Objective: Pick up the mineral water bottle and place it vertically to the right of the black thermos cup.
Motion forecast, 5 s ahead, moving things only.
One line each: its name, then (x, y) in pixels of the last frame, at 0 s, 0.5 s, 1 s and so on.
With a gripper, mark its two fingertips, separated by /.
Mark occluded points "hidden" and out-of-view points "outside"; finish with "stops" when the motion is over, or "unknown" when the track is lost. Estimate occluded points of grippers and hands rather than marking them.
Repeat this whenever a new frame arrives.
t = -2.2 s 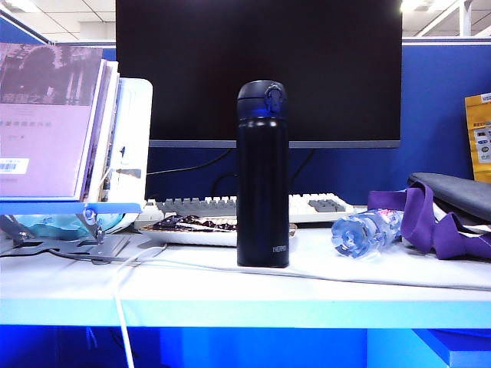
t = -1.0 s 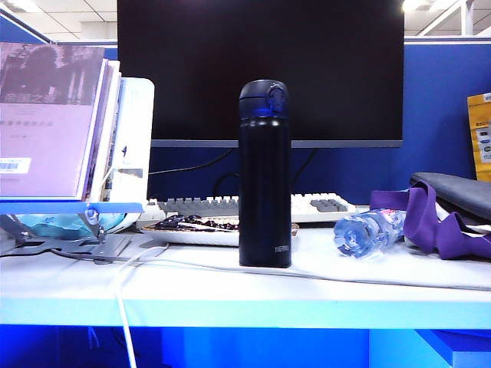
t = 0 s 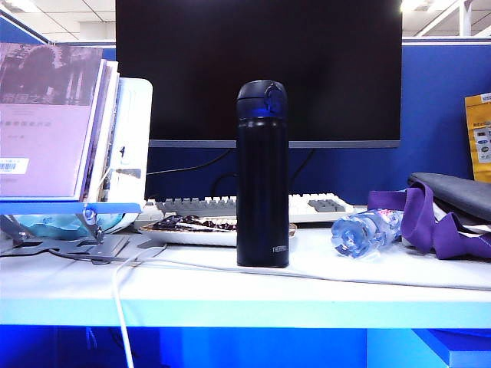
clear mineral water bottle: (375, 230) (375, 230) (375, 230) (375, 230) (376, 230) (376, 230) (374, 230) (372, 230) (364, 220) (359, 157) (365, 67)
robot's right gripper: outside outside (376, 110)/(378, 111) (354, 174)/(396, 191) (340, 184)/(388, 208) (357, 214)/(410, 234) (352, 222)/(401, 242) (355, 225)/(393, 240) (347, 225)/(368, 235) (324, 169)/(341, 180) (325, 79)/(341, 90)

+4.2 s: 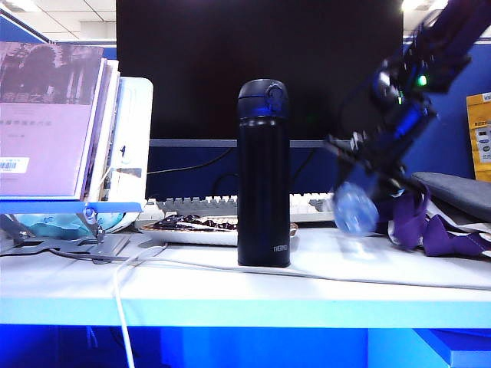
clear mineral water bottle: (356, 206) (362, 116) (368, 26) hidden hidden hidden (410, 20) (388, 78) (342, 149) (328, 165) (325, 180)
robot's right gripper: (334, 205)/(354, 217) (322, 141)/(339, 152) (331, 21)/(348, 33) outside outside outside outside (361, 38)/(386, 42) (316, 109)/(340, 111) (305, 125)/(330, 126) (298, 132)/(324, 134)

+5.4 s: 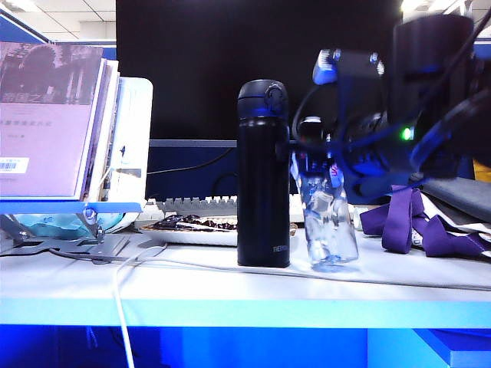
robot's right gripper: (295, 149)/(321, 150) (288, 153)/(313, 154) (285, 153)/(319, 154) (293, 156)/(328, 157) (291, 135)/(337, 137) (304, 59)/(348, 65) outside outside outside outside outside

